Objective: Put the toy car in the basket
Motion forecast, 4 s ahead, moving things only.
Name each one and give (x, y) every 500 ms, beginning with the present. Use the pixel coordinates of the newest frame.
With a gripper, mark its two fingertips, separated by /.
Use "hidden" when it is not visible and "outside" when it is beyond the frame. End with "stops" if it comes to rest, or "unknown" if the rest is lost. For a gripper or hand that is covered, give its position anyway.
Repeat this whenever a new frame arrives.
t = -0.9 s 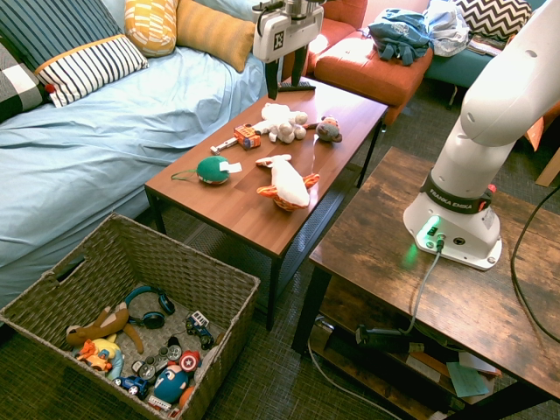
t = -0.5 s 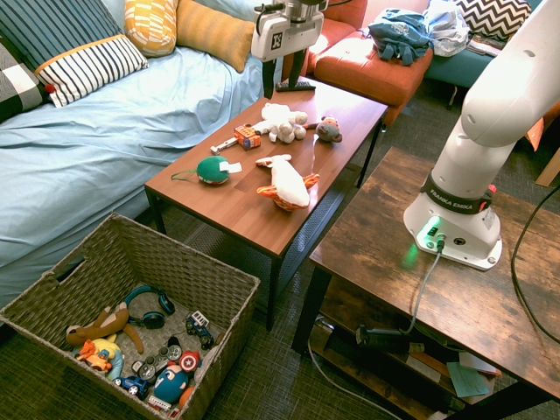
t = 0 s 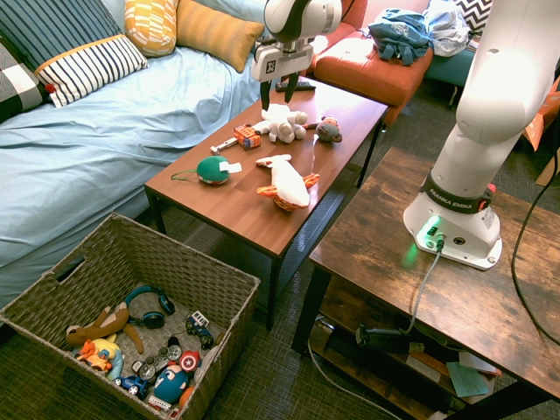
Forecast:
orange toy fire truck: (242, 138) (242, 138) (241, 140) (241, 141) (242, 141) (198, 164) (170, 208) (153, 287) (126, 333)
robot gripper: (265, 110)/(287, 102) (235, 127)/(255, 120) (231, 139)/(251, 129) (230, 144)/(250, 133) (235, 142)/(248, 132) (188, 164)/(204, 150) (159, 209)/(174, 191) (150, 240)/(168, 220) (130, 228)/(155, 207)

